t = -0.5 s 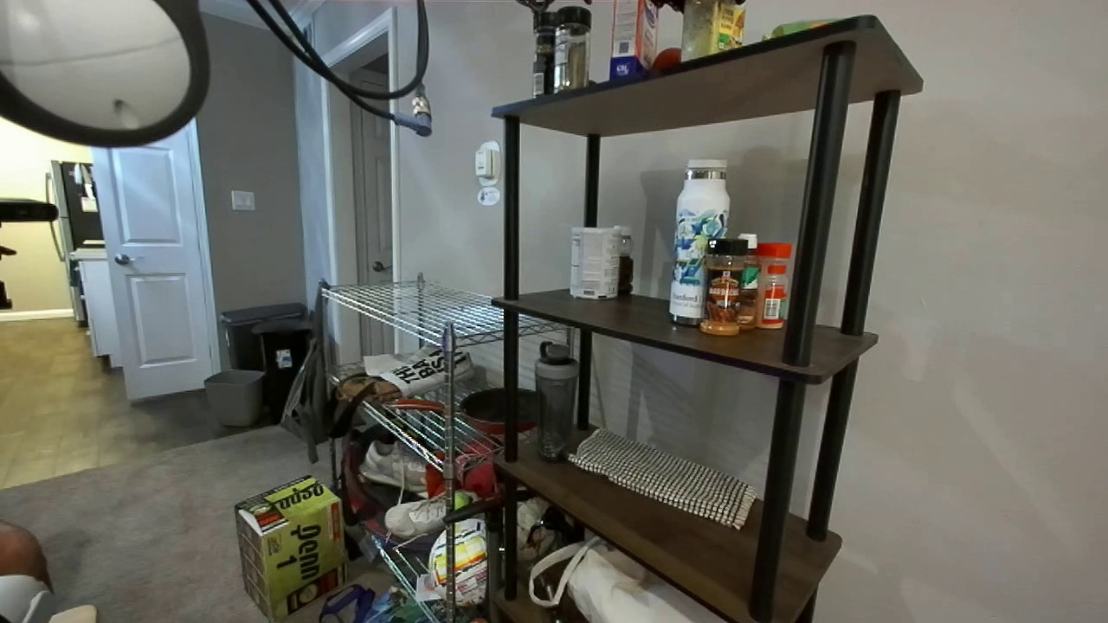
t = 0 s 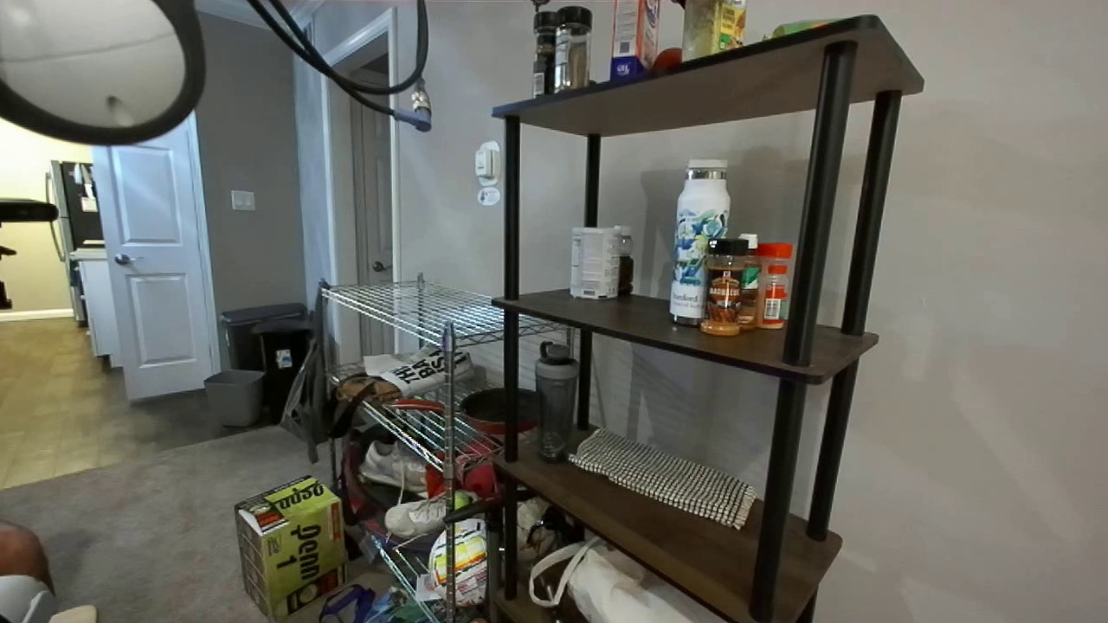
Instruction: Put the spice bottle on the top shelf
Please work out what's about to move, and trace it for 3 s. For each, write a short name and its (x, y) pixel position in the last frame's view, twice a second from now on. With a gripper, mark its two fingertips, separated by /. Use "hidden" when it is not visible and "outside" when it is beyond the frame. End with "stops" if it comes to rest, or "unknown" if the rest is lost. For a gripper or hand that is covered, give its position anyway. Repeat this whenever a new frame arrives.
yellow spice bottle: (706, 14) (736, 9) (751, 6) stops
gripper: outside/(703, 8) outside outside outside/(713, 9) outside/(685, 14) (702, 21)/(635, 48) (648, 133)/(586, 142)

